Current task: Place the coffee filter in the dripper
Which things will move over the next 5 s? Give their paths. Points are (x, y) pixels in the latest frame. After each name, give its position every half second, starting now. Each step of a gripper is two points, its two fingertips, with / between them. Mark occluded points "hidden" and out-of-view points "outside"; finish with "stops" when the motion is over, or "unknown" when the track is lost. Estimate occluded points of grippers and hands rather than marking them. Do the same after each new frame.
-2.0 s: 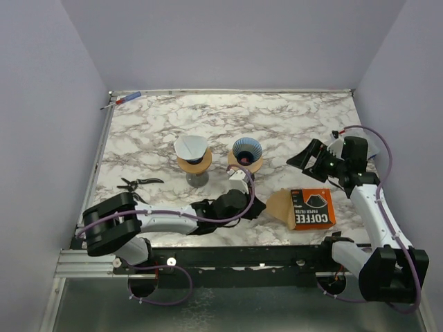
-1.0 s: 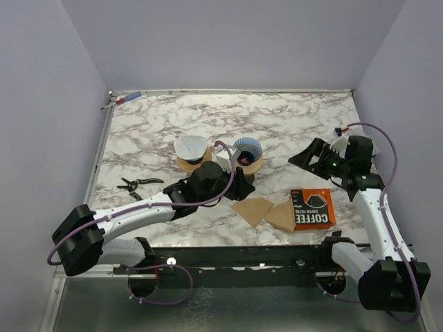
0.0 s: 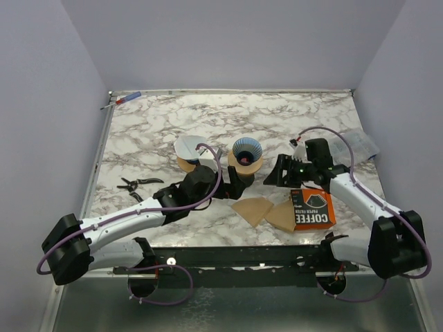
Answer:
brown paper coffee filter: (253, 210) (253, 210) (251, 211) (244, 214) stops
robot's left gripper: (225, 181)/(246, 184) (220, 178)/(241, 181) (218, 176)/(240, 178) (218, 176)/(239, 178) (217, 184)/(237, 185) (241, 211)/(259, 217) (263, 233)/(270, 237) (271, 231)/(273, 232) (268, 224)/(268, 225) (275, 222)/(275, 222) (280, 219)/(280, 219)
robot's right gripper: (265, 182)/(277, 184) (261, 195)/(272, 196) (260, 200)/(267, 201) (256, 203)/(260, 203) (254, 193)/(265, 194) (264, 179)/(275, 182) (275, 171)/(286, 176) (277, 166)/(289, 171) (278, 162)/(289, 167) stops

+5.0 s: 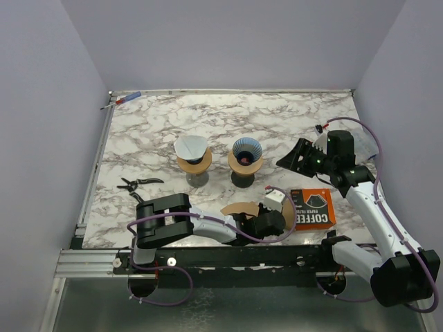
brown paper coffee filter: (242, 214) (242, 214) (242, 214) (242, 214) (242, 214) (243, 214) (243, 214) (245, 214) (249, 213) (251, 214) (254, 214)
brown paper coffee filter: (288, 214) (288, 214) (288, 214) (292, 213) (296, 213) stops
robot's left gripper: (280, 219)/(280, 219) (271, 222)/(271, 222) (274, 221)/(274, 221) (279, 216)/(279, 216) (287, 208)/(287, 208) (254, 202)/(263, 205) (213, 204)/(225, 205) (222, 214)/(234, 215) (231, 214)/(238, 214) (233, 214)/(240, 214) (238, 213)/(245, 212)
robot's right gripper: (278, 162)/(289, 167) (278, 163)/(290, 168) (278, 164)/(290, 168) (278, 164)/(290, 168) (278, 164)/(290, 168) (271, 173)/(283, 177) (255, 193)/(264, 197) (249, 203)/(256, 205) (251, 202)/(261, 205) (252, 199)/(262, 202) (249, 204)/(255, 207)

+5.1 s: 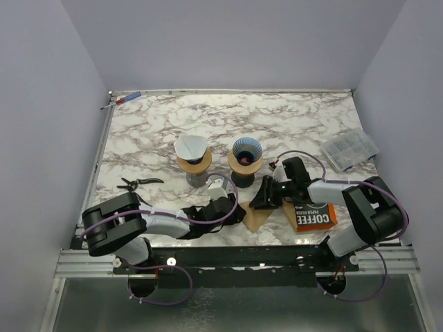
brown paper coffee filter: (255, 214) (257, 214) (256, 214) (255, 214) (255, 215) (255, 216) (252, 214) (252, 209) (251, 207) (256, 177) (258, 162)
robot's left gripper: (238, 213)/(245, 212) (229, 213)/(245, 212) (219, 191)/(239, 191) (229, 208)/(240, 208) (239, 212)/(247, 212) (241, 210)/(248, 210) (233, 210)/(242, 210) (223, 199)/(243, 199) (224, 170)/(246, 174) (213, 154)/(237, 160) (213, 140)/(238, 148)
robot's right gripper: (250, 205)/(254, 207) (253, 202)/(254, 203) (260, 195)/(262, 195) (261, 200)/(272, 202) (254, 202)/(263, 203) (254, 207)/(257, 208) (256, 204)/(256, 204) (261, 194)/(261, 194) (261, 195)/(261, 195) (270, 163)/(271, 163) (272, 151)/(272, 151)

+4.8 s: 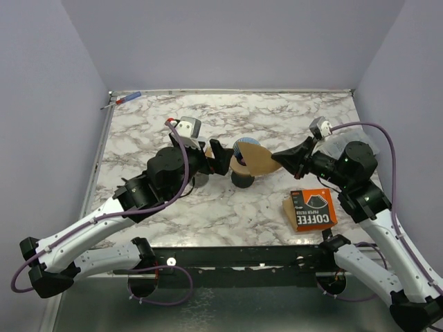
brown paper coffee filter: (258, 158) (258, 166) (265, 178) (261, 186) (260, 186) (260, 182) (256, 172) (254, 155) (256, 134) (257, 129) (258, 128)
robot's left gripper: (207, 143)/(233, 150) (225, 135)/(250, 150) (249, 160)/(262, 178) (251, 171)/(260, 187) (249, 171)/(258, 187) (245, 171)/(254, 188) (233, 169)/(245, 186) (218, 148)/(240, 165) (235, 140)/(250, 155) (246, 139)/(252, 146) (250, 143)/(251, 144)
robot's right gripper: (272, 154)/(273, 154) (272, 158)/(272, 158) (273, 177)/(273, 177) (271, 181)/(271, 180) (271, 181)/(271, 180) (270, 178)/(270, 178) (270, 173)/(270, 173) (268, 141)/(268, 141) (277, 126)/(277, 126) stops

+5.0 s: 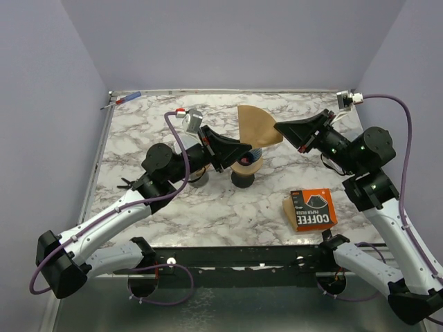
brown paper coffee filter: (258, 128) (250, 127) (232, 123) (233, 142) (236, 161) (238, 160) stops
robot's left gripper: (250, 143)/(251, 144) (246, 144)/(246, 144) (222, 130)/(222, 130) (220, 153)/(220, 153) (222, 169)/(222, 169) (223, 168)/(223, 168) (224, 166)/(224, 166) stops
robot's right gripper: (276, 122)/(276, 122) (269, 127)/(283, 122) (273, 130)/(283, 127) (275, 144)/(275, 136) (262, 158)/(259, 149) (258, 163)/(254, 152) (261, 170)/(258, 154) (259, 167)/(257, 153) (258, 164)/(255, 151) (259, 161)/(258, 147) (255, 166)/(252, 152)

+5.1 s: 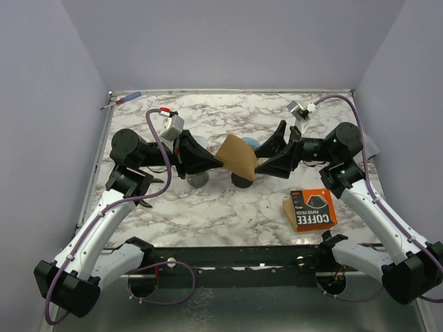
brown paper coffee filter: (237, 157) (237, 155) (236, 159) (237, 157) (236, 145) (250, 125) (256, 133) (250, 145) (248, 152) stops
robot's left gripper: (223, 163)/(223, 163) (223, 161)/(223, 161) (223, 163)/(223, 163) (225, 162)/(225, 162) (224, 145)/(227, 168) (208, 124)/(225, 135) (213, 123)/(237, 128) (222, 130)/(247, 132) (224, 132)/(249, 132) (225, 136)/(246, 135) (228, 137)/(244, 137)
robot's right gripper: (255, 167)/(251, 153) (255, 163)/(253, 151) (251, 163)/(246, 152) (249, 160)/(246, 153) (245, 147)/(245, 147) (256, 122)/(257, 122) (262, 134)/(262, 134) (256, 142)/(257, 142) (249, 145)/(255, 143) (248, 145)/(254, 144) (252, 143)/(259, 141)

